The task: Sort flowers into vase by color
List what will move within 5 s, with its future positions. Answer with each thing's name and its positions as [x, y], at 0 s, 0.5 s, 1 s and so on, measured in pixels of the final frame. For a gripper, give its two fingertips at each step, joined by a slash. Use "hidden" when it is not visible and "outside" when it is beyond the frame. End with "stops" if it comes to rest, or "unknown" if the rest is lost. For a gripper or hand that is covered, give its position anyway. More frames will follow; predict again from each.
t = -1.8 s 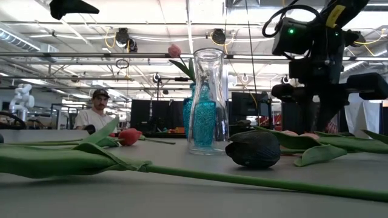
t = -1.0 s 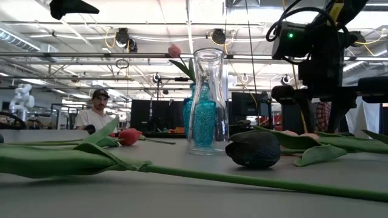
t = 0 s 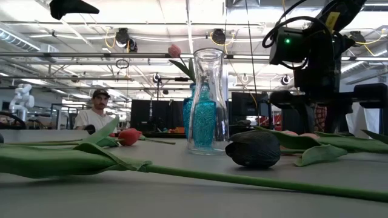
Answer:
pink tulip: [324, 138] [324, 138] [322, 134] [319, 131] [307, 105] [295, 74] [273, 47] [254, 25] [256, 21] [257, 18] [253, 21]
robot's right gripper: [323, 143]/[310, 142] [328, 148]/[317, 147] [323, 147]/[322, 147] [317, 138]/[317, 138] [311, 109]/[311, 109] [297, 77]/[296, 77] [271, 42]/[271, 42] [241, 11]/[241, 11] outside outside [250, 7]/[250, 7]

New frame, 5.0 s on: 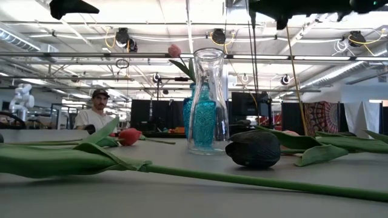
pink tulip: [253, 21] [244, 19] [231, 16] [219, 13] [211, 15] [208, 20] [207, 22] [199, 43] [191, 63] stops
robot's right gripper: [250, 7]/[250, 7] [242, 7]/[242, 7] outside outside outside [206, 9]/[206, 9] [205, 12]/[205, 12] [204, 10]/[205, 13] [204, 11]/[206, 16] [210, 11]/[211, 16] [244, 10]/[243, 16]

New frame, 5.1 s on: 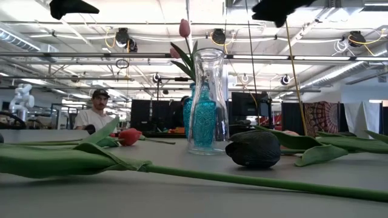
robot's right gripper: [252, 11]/[251, 18] [278, 6]/[276, 16] [300, 8]/[296, 22] [330, 20]/[322, 34] [343, 34]/[336, 48] [362, 53]/[356, 67] outside outside outside [379, 135]/[367, 137] [384, 144]/[372, 144]

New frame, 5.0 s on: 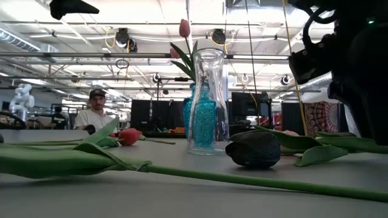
pink tulip: [343, 144] [343, 144] [343, 144] [343, 144] [343, 144] [342, 143] [342, 142] [338, 116] [333, 64] [321, 17] [295, 11]
robot's right gripper: [384, 144]/[372, 144] outside outside outside outside outside outside outside outside [349, 29]/[349, 29] [289, 15]/[289, 16]

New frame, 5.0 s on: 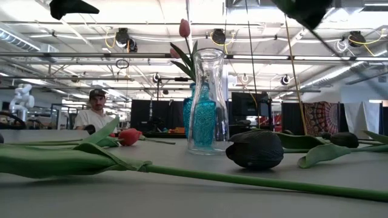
pink tulip: [295, 11] [271, 10] [247, 10] [226, 11] [221, 14] [217, 17] [215, 20] [214, 21] [213, 19] [213, 20] [212, 37]
robot's right gripper: [289, 15]/[289, 16] [241, 4]/[241, 4] [229, 3]/[229, 3] [227, 1]/[227, 1] [222, 7]/[222, 7] [216, 14]/[216, 14] [215, 18]/[215, 18] [214, 22]/[214, 22] [212, 17]/[212, 17] [212, 17]/[213, 18] [211, 17]/[213, 22]

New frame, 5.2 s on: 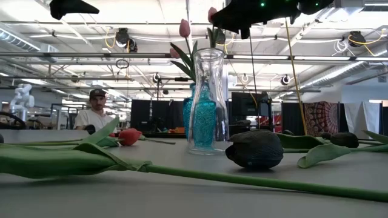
pink tulip: [212, 47] [213, 57] [214, 62] stops
robot's right gripper: [211, 18]/[213, 24] [211, 23]/[216, 33] [214, 36]/[220, 46] [216, 39]/[222, 48] [235, 29]/[239, 39] [259, 26]/[261, 38] [285, 30]/[286, 43] [290, 30]/[292, 45] [290, 30]/[292, 45] [291, 31]/[292, 44] [288, 28]/[289, 42]

